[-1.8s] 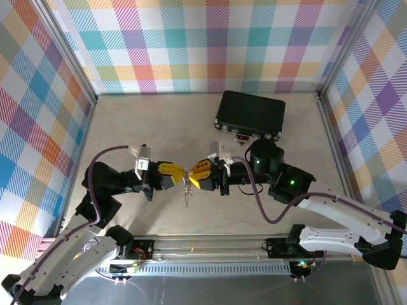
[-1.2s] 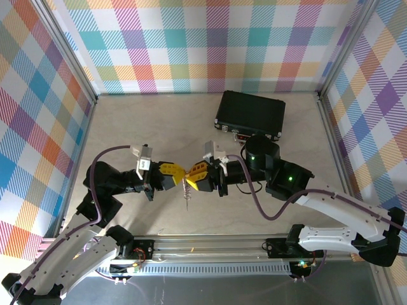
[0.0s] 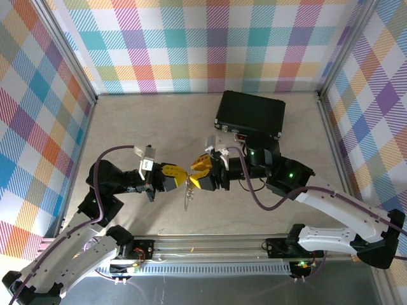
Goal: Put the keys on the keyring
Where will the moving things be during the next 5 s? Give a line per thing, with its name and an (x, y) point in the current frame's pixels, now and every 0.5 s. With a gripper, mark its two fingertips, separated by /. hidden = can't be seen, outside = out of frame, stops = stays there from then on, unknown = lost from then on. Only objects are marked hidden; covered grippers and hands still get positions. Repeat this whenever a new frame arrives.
metal keyring plate with small rings: (188, 193) (190, 192) (193, 193) (194, 192) (192, 188) (195, 190) (198, 193) stops
key with yellow tag: (191, 183) (194, 186) (196, 185) (197, 185) (195, 185) (198, 185) (201, 185) (200, 185) (200, 184) stops
robot's left gripper: (187, 174)/(187, 175) (187, 174)/(187, 174) (188, 176)/(188, 176) (181, 171)/(182, 179) (188, 169)/(189, 175) (191, 171)/(192, 176) (193, 175)/(193, 177) stops
robot's right gripper: (191, 178)/(192, 169) (191, 176)/(191, 176) (193, 179)/(193, 178) (199, 174)/(199, 174) (197, 178)/(197, 177) (197, 177)/(197, 177) (197, 177)/(197, 177) (198, 177)/(198, 177) (197, 177)/(197, 177) (197, 177)/(197, 177) (194, 180)/(195, 173)

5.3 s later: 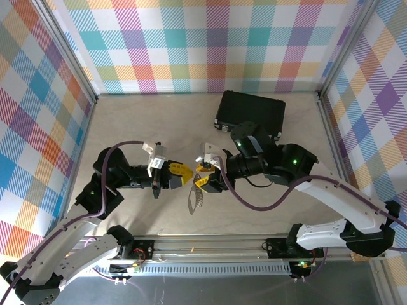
metal keyring plate with small rings: (195, 194) (196, 189) (196, 189) (200, 184) (199, 191) (196, 189) stops
robot's right gripper: (197, 183)/(198, 171) (195, 180)/(196, 170) (196, 174)/(196, 174) (197, 169)/(197, 169) (195, 174)/(195, 173) (195, 174)/(195, 173) (196, 175)/(196, 173) (197, 179)/(198, 167) (193, 177)/(194, 168) stops

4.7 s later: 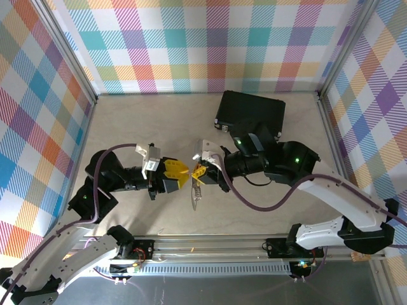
robot's left gripper: (188, 169)/(189, 176) (190, 174)/(191, 180) (192, 178)/(192, 179) (191, 175)/(191, 176) (192, 173)/(192, 173) (191, 172)/(191, 175) (192, 175)/(192, 176) (191, 172)/(191, 173) (191, 172)/(191, 172) (191, 172)/(191, 172) (189, 169)/(190, 177)
robot's right gripper: (194, 175)/(194, 175) (195, 179)/(195, 179) (194, 180)/(194, 180) (194, 180)/(194, 177) (195, 176)/(195, 175) (193, 175)/(193, 174) (195, 178)/(195, 174) (199, 176)/(199, 168) (196, 174)/(197, 166) (195, 172)/(195, 171) (195, 172)/(195, 171)

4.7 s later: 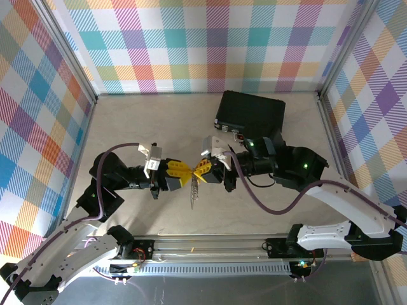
robot's right gripper: (195, 172)/(196, 172) (196, 175)/(196, 175) (196, 176)/(196, 176) (196, 180)/(196, 174) (195, 174)/(195, 174) (194, 168)/(194, 168) (196, 177)/(196, 177) (195, 178)/(195, 178) (194, 179)/(194, 178) (195, 181)/(195, 174) (197, 172)/(197, 172)

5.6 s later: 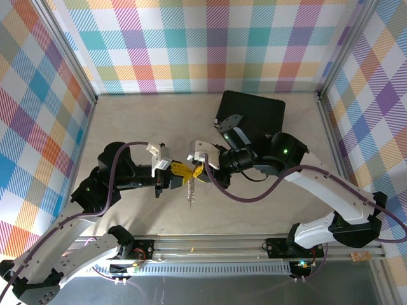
metal keyring plate with small rings: (191, 190) (193, 187) (197, 186) (195, 187) (188, 186) (183, 189) (191, 187) (200, 186) (185, 188) (189, 187) (194, 187)
key with yellow tag: (193, 179) (196, 175) (198, 171) (198, 171) (197, 172) (196, 174) (196, 175) (195, 177) (193, 180) (194, 179) (196, 177)
robot's right gripper: (195, 175)/(195, 175) (197, 177)/(197, 172) (195, 172)/(196, 168) (198, 172)/(198, 172) (193, 176)/(193, 175) (193, 178)/(194, 175) (200, 179)/(201, 167) (196, 174)/(197, 164) (193, 173)/(194, 164) (193, 174)/(194, 165) (191, 173)/(191, 170)

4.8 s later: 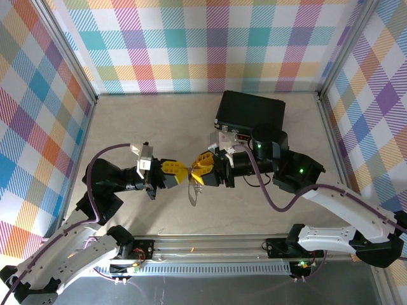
metal keyring plate with small rings: (193, 187) (195, 186) (196, 186) (193, 186) (193, 186) (196, 187) (198, 183) (196, 182) (188, 181) (192, 185) (194, 184)
robot's left gripper: (188, 170)/(188, 171) (189, 170)/(189, 171) (186, 167)/(187, 173) (191, 169)/(192, 174) (194, 168)/(195, 172) (195, 170)/(195, 171) (193, 166)/(193, 167) (193, 163)/(193, 164) (193, 164)/(193, 164) (192, 163)/(192, 164) (193, 166)/(193, 167)
robot's right gripper: (193, 174)/(193, 167) (192, 173)/(192, 172) (197, 170)/(197, 170) (198, 174)/(198, 174) (197, 174)/(197, 173) (197, 172)/(197, 172) (199, 177)/(201, 164) (197, 175)/(199, 167) (193, 172)/(194, 169) stops

